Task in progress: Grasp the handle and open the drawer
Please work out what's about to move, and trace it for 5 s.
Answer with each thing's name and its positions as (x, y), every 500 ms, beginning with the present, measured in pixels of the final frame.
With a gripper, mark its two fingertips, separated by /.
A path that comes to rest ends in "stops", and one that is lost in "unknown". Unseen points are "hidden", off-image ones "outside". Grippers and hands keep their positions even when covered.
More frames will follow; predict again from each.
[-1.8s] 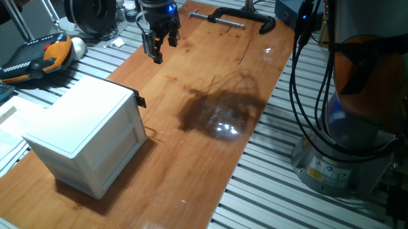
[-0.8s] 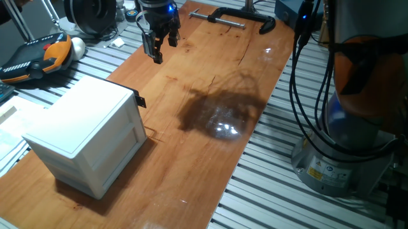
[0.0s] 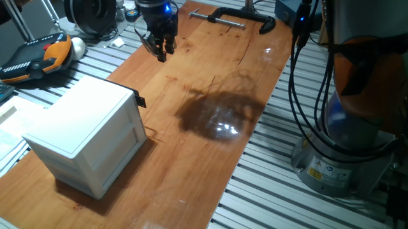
gripper: (161, 59)/(170, 51) (165, 56)/(166, 56) (165, 56)/(165, 56) (160, 62)/(160, 62) (154, 67)/(154, 66) (151, 70)/(151, 70) (147, 75)/(147, 75) (146, 78)/(146, 78) (145, 83)/(145, 83) stops

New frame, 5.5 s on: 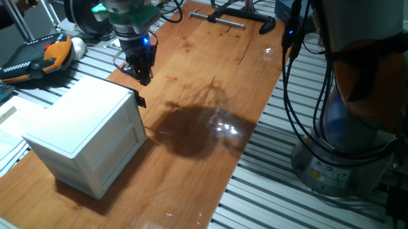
gripper: (144, 81)/(144, 81) (144, 81)/(144, 81) (144, 80)/(144, 80) (141, 81)/(141, 81) (133, 79)/(133, 79) (128, 81)/(129, 81) (125, 84)/(128, 82) (123, 86)/(126, 83) stops

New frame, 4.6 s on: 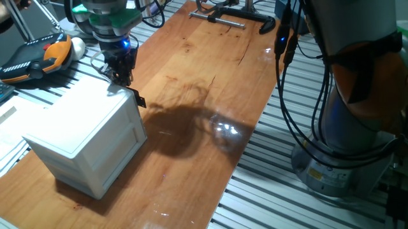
white plastic drawer with black handle: (86, 124) (86, 124) (86, 124) (86, 124) (86, 124) (86, 124) (87, 123) (88, 122) (89, 120) (91, 118) (93, 116)
gripper: (122, 86)/(125, 84) (122, 87)/(125, 84) (122, 87)/(125, 84) (122, 88)/(125, 85) (122, 87)/(124, 86) (123, 87)/(124, 86) (123, 86)/(124, 85) (124, 85)/(125, 84) (125, 84)/(125, 83) (126, 81)/(127, 80) (128, 79)/(128, 78)

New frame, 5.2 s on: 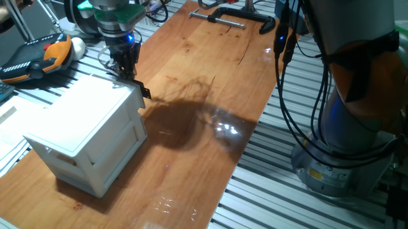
white plastic drawer with black handle: (94, 115) (95, 114) (96, 113) (98, 111) (100, 110) (101, 108) (103, 107) (105, 105) (107, 103) (109, 102) (111, 100)
gripper: (128, 79)/(128, 78) (128, 78)/(129, 77) (129, 78)/(130, 77) (131, 76)/(132, 76) (133, 75)/(133, 75) (133, 73)/(134, 73) (135, 72)/(135, 71) (137, 70)/(137, 69) (138, 69)/(139, 68) (140, 68)/(141, 67) (142, 67)/(142, 66)

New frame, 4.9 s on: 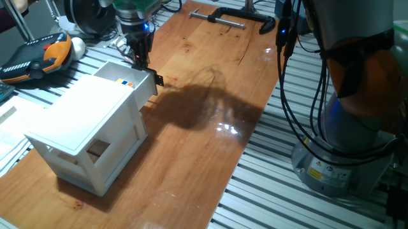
white plastic drawer with black handle: (110, 101) (112, 99) (113, 98) (114, 97) (114, 96) (115, 95) stops
gripper: (141, 67)/(142, 66) (142, 66)/(143, 65) (143, 65)/(144, 65) (144, 64)/(144, 64) (144, 64)/(145, 63) (145, 63)/(146, 62) stops

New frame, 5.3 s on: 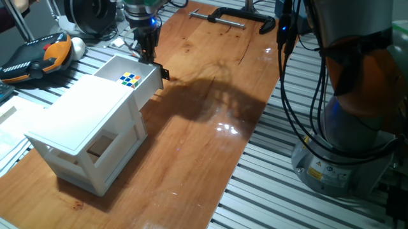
gripper: (148, 61)/(149, 61) (148, 61)/(149, 61) (148, 61)/(149, 61) (148, 61)/(149, 60) (149, 59)/(150, 59) (150, 58)/(151, 58) (151, 58)/(151, 57) (150, 58)/(151, 57) (150, 58)/(152, 56) (150, 55)/(153, 53) (155, 45)/(155, 45)

